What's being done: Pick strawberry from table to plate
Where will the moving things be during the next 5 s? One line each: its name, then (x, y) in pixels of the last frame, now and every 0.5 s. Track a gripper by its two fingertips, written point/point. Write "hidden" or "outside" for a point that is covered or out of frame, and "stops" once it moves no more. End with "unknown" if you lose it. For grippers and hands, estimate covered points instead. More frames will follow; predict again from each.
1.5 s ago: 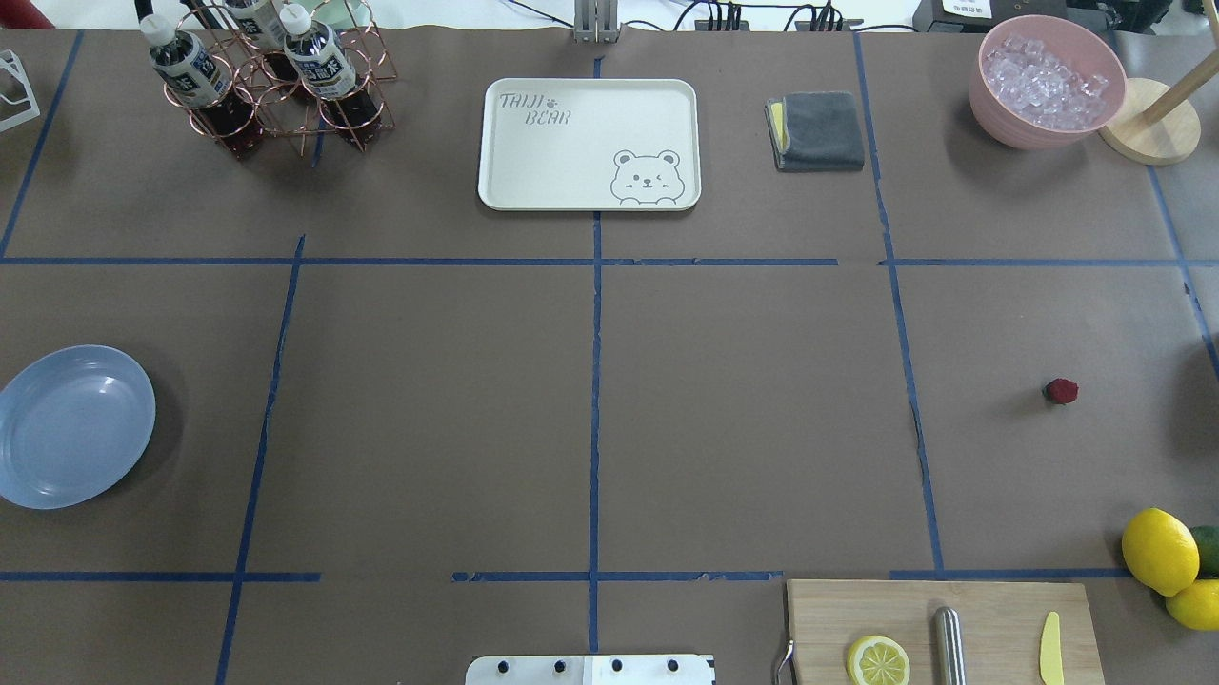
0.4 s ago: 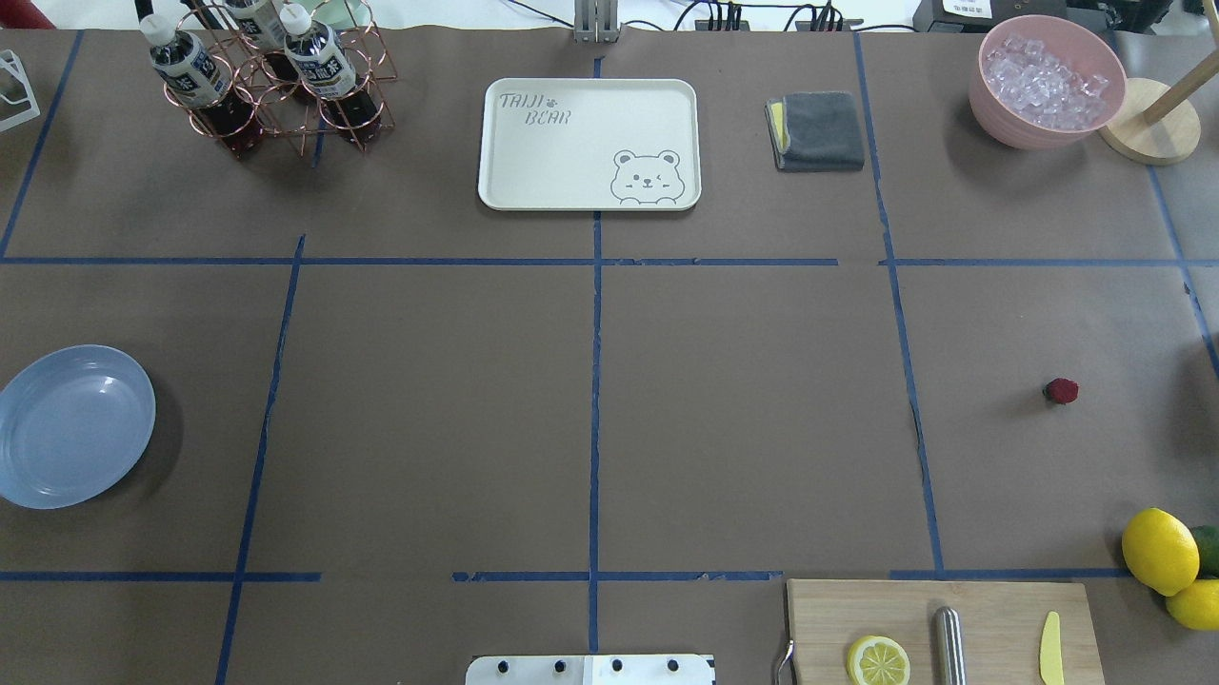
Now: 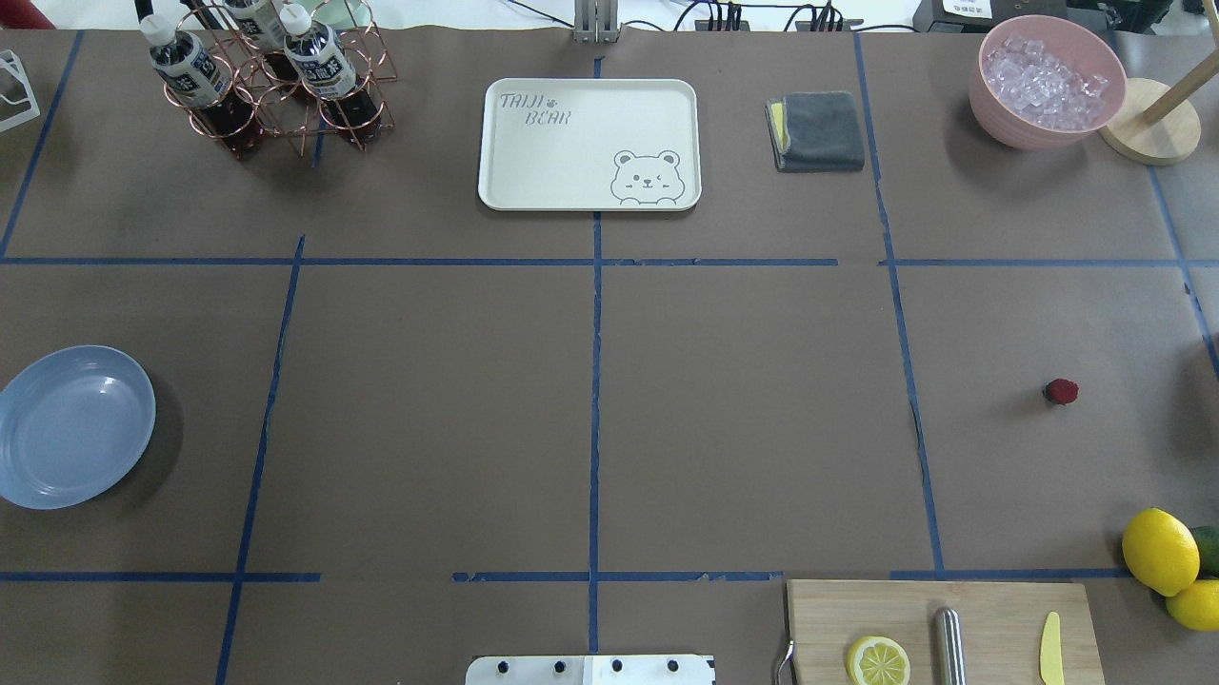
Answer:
light blue plate: (72, 426) (72, 426) (72, 426) (72, 426) (72, 426) (72, 426) (71, 434) (105, 421) (186, 316) (313, 299) (524, 346)
robot's left gripper: outside outside outside outside/(0, 423) outside/(13, 431) outside/(16, 437) outside/(5, 439) (20, 421)/(24, 421) (94, 331)/(97, 330) (321, 326)/(324, 324) (478, 379)/(481, 377)
robot's right gripper: outside outside outside outside outside outside outside outside outside outside (1134, 278)/(1201, 283)

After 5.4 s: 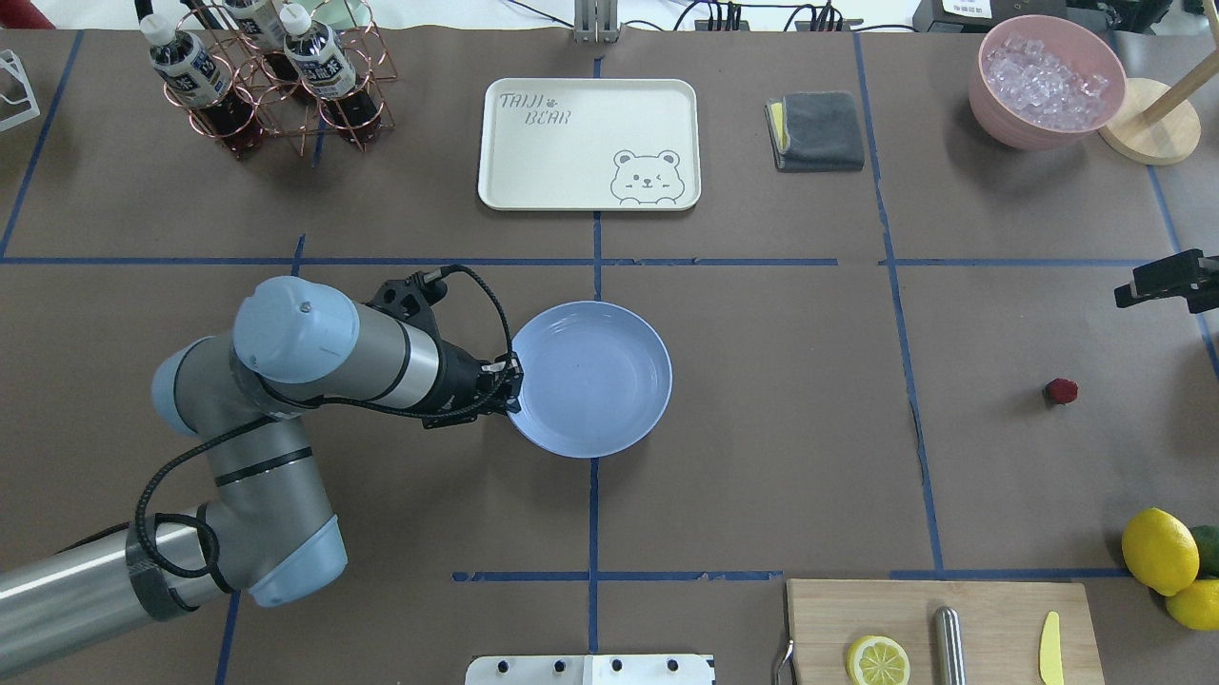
small red strawberry: (1061, 392) (1061, 392) (1061, 392) (1061, 392) (1061, 392) (1058, 391) (1056, 390) (1024, 357) (944, 324) (733, 336) (637, 357)
robot's left gripper: (516, 411)/(519, 409) (506, 407)/(513, 404) (440, 385)/(500, 360) (417, 359)/(485, 331) (413, 357)/(482, 329) (411, 357)/(480, 329) (412, 355)/(480, 328) (408, 350)/(476, 323) (347, 291)/(419, 274) (235, 242)/(310, 238) (133, 219)/(212, 225)
robot's right gripper: (1115, 297)/(1182, 302) (1104, 307)/(1170, 311) (1093, 331)/(1160, 332) (1052, 377)/(1120, 373) (1025, 386)/(1091, 380) (1027, 388)/(1087, 382) (1040, 389)/(1069, 386) (1017, 355)/(1040, 353) (887, 280)/(911, 279) (690, 313)/(716, 315) (619, 361)/(643, 363)

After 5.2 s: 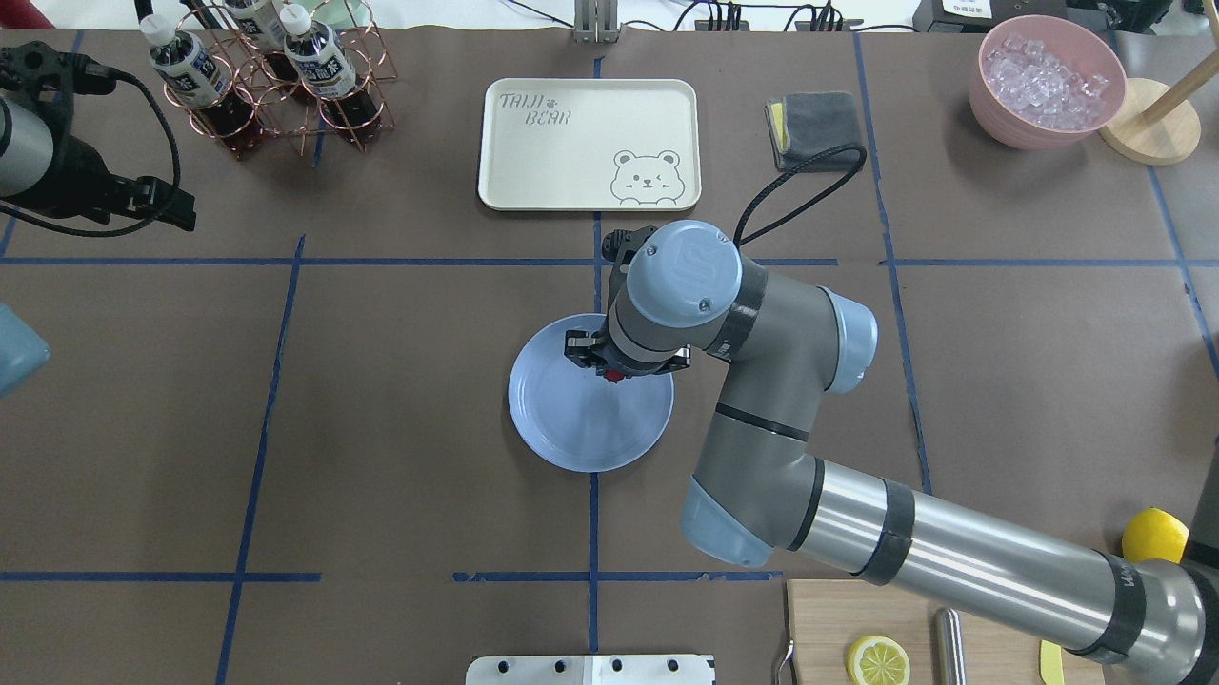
small red strawberry: (613, 369) (593, 379) stops
robot's left gripper: (105, 213)/(185, 222) (84, 208)/(164, 219) (82, 207)/(162, 219) (82, 207)/(162, 218) (38, 201)/(119, 214) outside outside outside outside outside outside
robot's right gripper: (596, 368)/(621, 370) (578, 379)/(602, 381) (578, 386)/(603, 388) (556, 381)/(612, 386) (577, 329)/(652, 335) (782, 267)/(862, 253) (1057, 236)/(1129, 210) outside outside outside outside

